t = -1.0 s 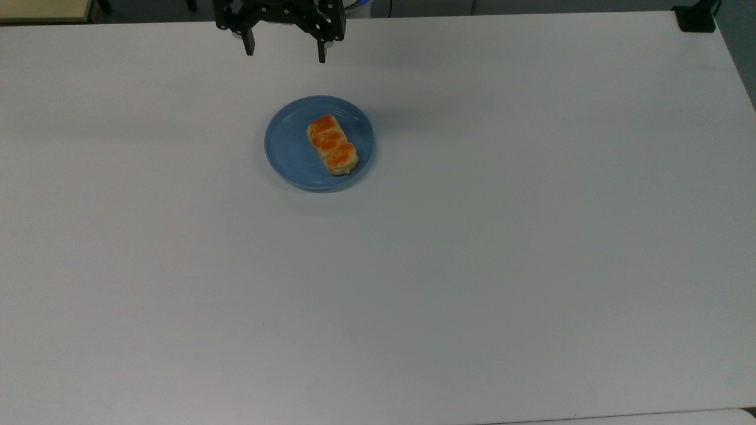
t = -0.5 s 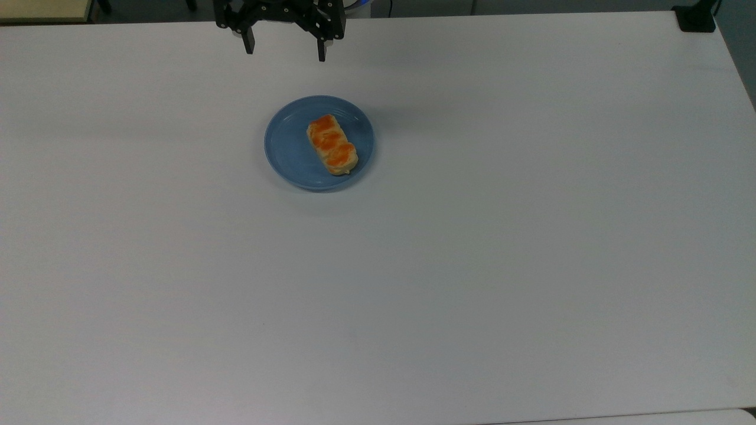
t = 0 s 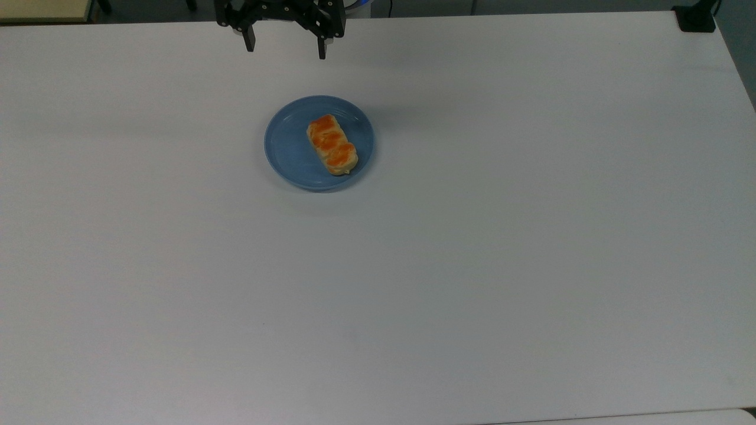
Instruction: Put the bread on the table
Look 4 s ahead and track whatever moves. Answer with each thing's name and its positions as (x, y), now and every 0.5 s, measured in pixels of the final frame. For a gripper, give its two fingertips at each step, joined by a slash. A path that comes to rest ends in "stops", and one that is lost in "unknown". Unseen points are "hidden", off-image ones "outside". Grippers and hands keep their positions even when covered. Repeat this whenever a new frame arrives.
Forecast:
toasted bread roll: (332, 145) (332, 145) (332, 145) (332, 145) (333, 147) (335, 134) (340, 145) (342, 225) (347, 254)
gripper: (255, 46)/(319, 52) (259, 46)/(323, 45) (285, 106)/(339, 93) (300, 138)/(346, 123) (316, 146)/(349, 137) (319, 135)/(345, 129) (321, 138)/(352, 132) (324, 216)/(358, 216) (328, 234)/(381, 234)

